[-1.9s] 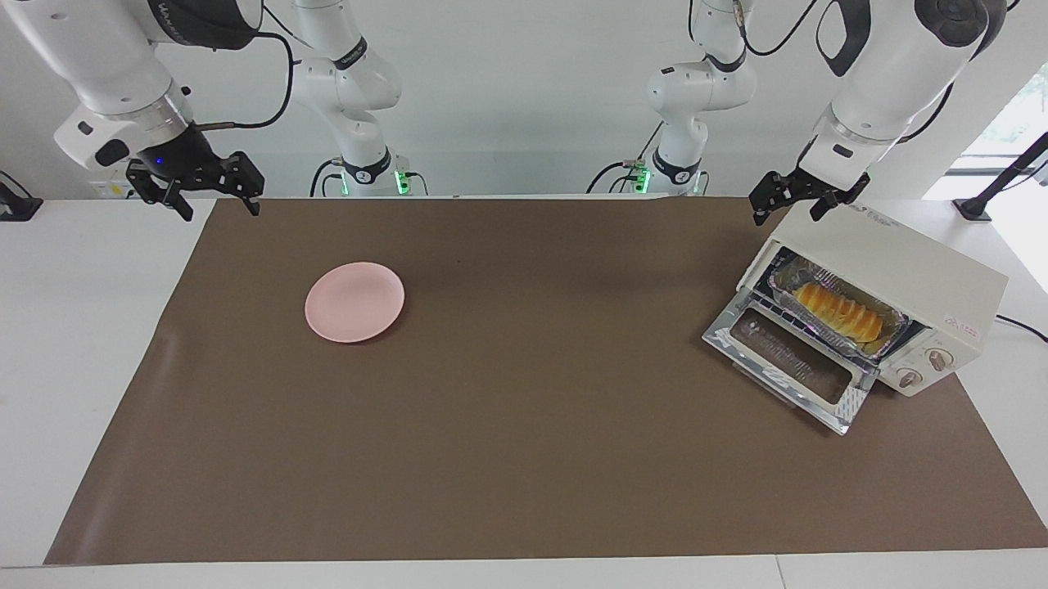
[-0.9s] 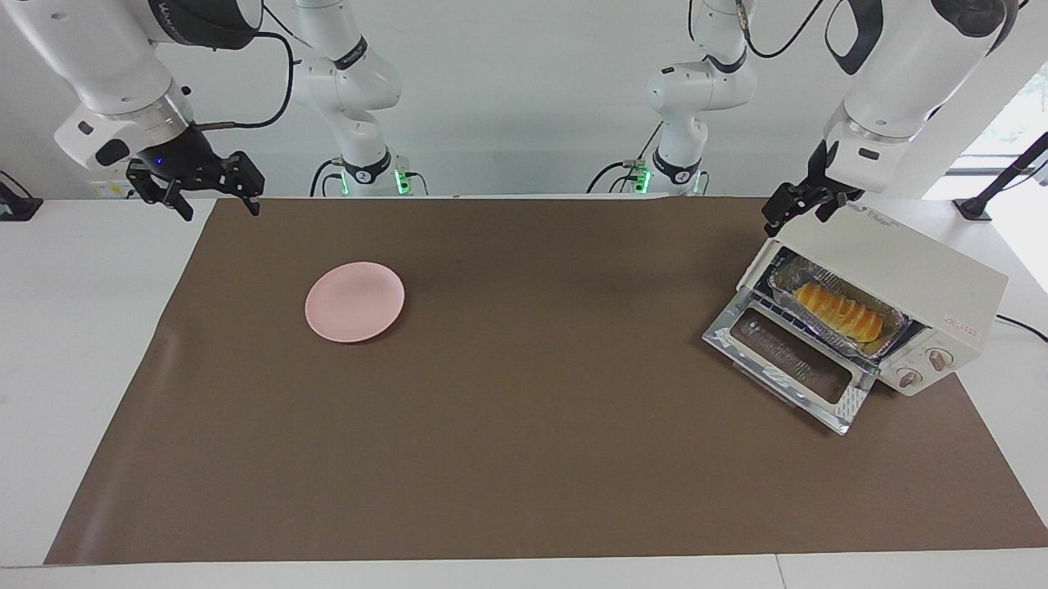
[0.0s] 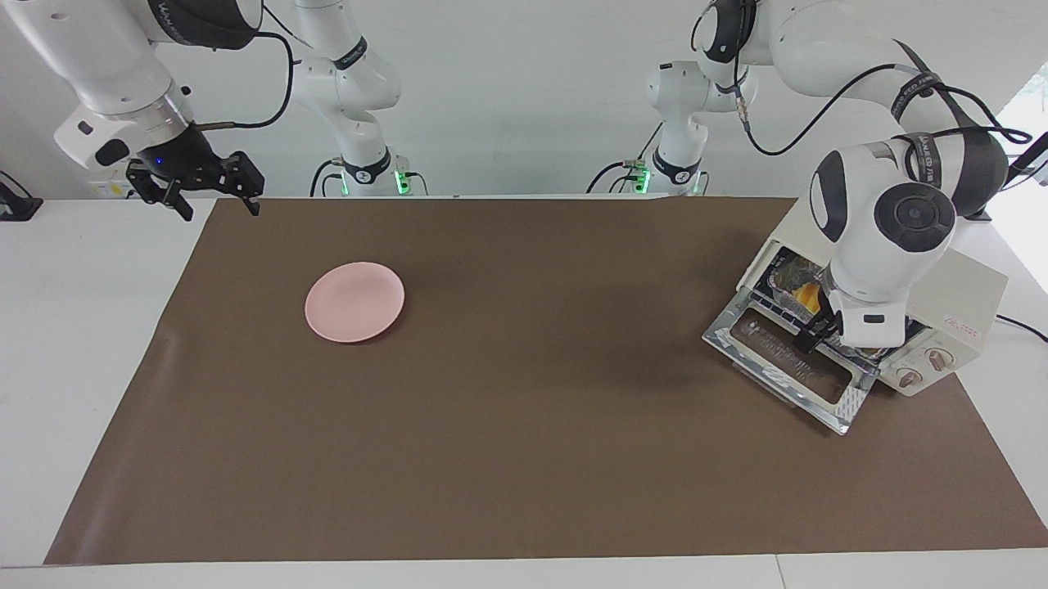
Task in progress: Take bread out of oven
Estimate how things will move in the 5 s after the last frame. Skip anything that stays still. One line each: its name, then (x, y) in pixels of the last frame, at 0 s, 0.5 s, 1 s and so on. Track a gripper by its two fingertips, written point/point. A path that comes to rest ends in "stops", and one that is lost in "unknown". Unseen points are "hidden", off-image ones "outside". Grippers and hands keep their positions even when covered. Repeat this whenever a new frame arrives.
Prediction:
foil tray: (835, 308) (835, 308) (835, 308) (835, 308) (835, 310) (815, 328) (678, 333) (579, 331) (551, 335) stops
yellow ridged bread: (838, 313) (838, 313) (838, 313) (838, 313) (836, 316) (818, 336) (674, 347) (575, 342) (551, 346) stops
robot's left gripper: (811, 346)/(849, 310) (804, 357)/(836, 321) (800, 349)/(830, 315) (791, 353)/(821, 320) (799, 343)/(810, 331) (788, 342)/(789, 342) (642, 348)/(643, 347) (523, 331)/(524, 331) (518, 335)/(521, 335) (524, 337)/(566, 335) (711, 283)/(765, 269)
robot's right gripper: (191, 215)/(253, 211) (191, 215)/(253, 211) (191, 215)/(253, 211) (191, 215)/(253, 211) (191, 215)/(253, 211) (191, 215)/(253, 211) (189, 215)/(251, 211) (189, 215)/(251, 211) (191, 216)/(254, 211) (205, 218)/(266, 214) (311, 242)/(368, 244)

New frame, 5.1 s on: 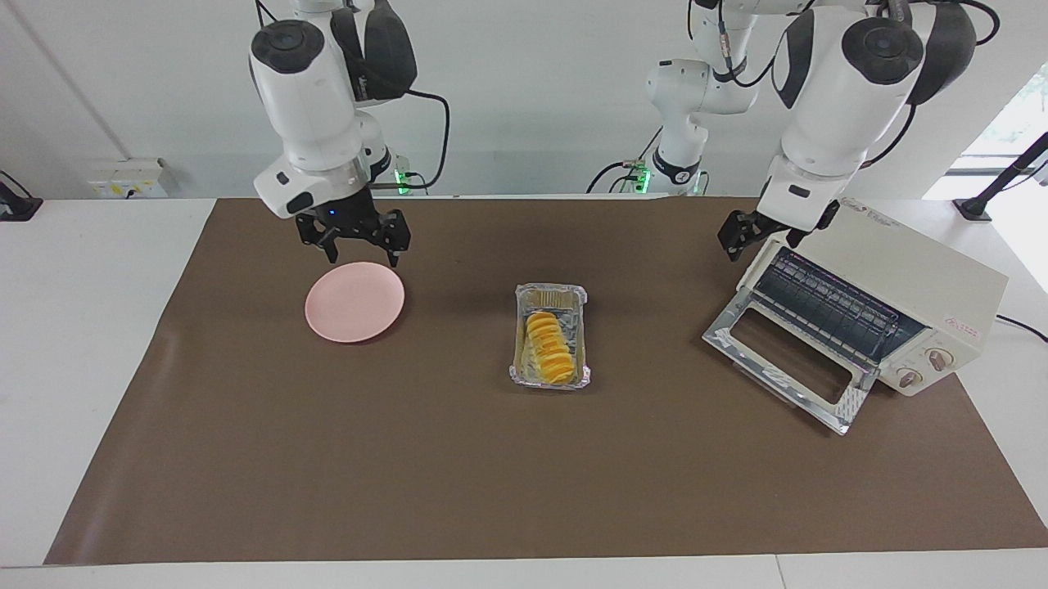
foil tray: (550, 337) (550, 337) (550, 337) (550, 337) (549, 337) (545, 342) (488, 355) (391, 398) (350, 429) (343, 434) (344, 435)
yellow ridged bread: (550, 349) (550, 349) (550, 349) (550, 349) (550, 349) (544, 352) (482, 365) (388, 408) (349, 439) stops
robot's left gripper: (733, 260)/(788, 247) (760, 212)/(816, 203) (765, 203)/(820, 197) (762, 205)/(817, 198) (766, 203)/(819, 196) stops
robot's right gripper: (332, 256)/(388, 260) (405, 316)/(456, 323) (489, 324)/(534, 334) (491, 334)/(534, 341) (502, 338)/(520, 340) (511, 340)/(512, 340) (456, 348)/(457, 348) (324, 398)/(324, 398) (308, 430)/(309, 430) (307, 436)/(311, 436) (280, 421)/(323, 414)

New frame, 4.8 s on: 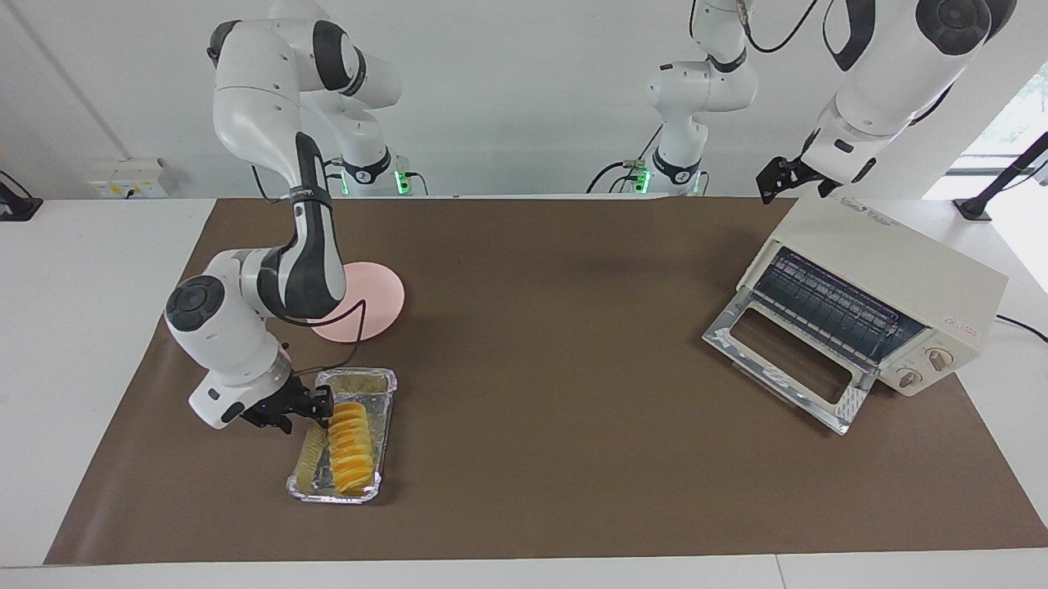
yellow ridged bread: (350, 447) (350, 447) (350, 447) (350, 448) (349, 452) (346, 451) (342, 436) (337, 375) (341, 316) (357, 296) (368, 306)
robot's right gripper: (291, 430)/(322, 425) (278, 407)/(332, 400) (312, 416)/(365, 412) (322, 430)/(373, 428) (332, 437)/(361, 437) (342, 437)/(347, 437) (336, 420)/(342, 420) (326, 358)/(332, 358) (337, 289)/(342, 289) (355, 283)/(360, 283) (364, 296)/(369, 295)

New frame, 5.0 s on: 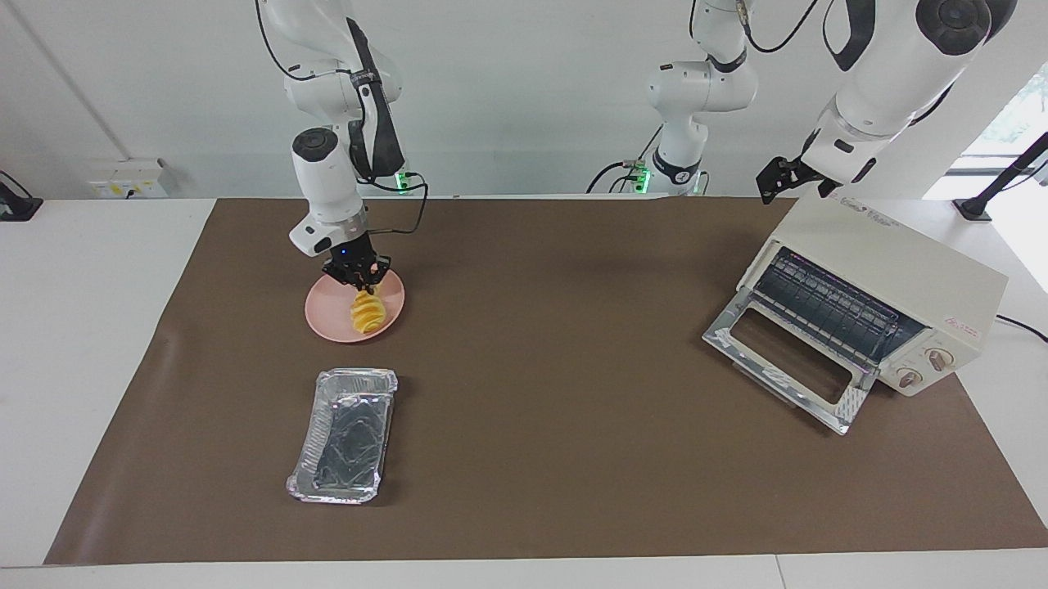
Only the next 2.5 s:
robot's right gripper: (364, 296)/(370, 296) (341, 286)/(380, 285) (274, 266)/(327, 263) (225, 221)/(285, 213) (205, 222)/(267, 213) (208, 217)/(268, 208)

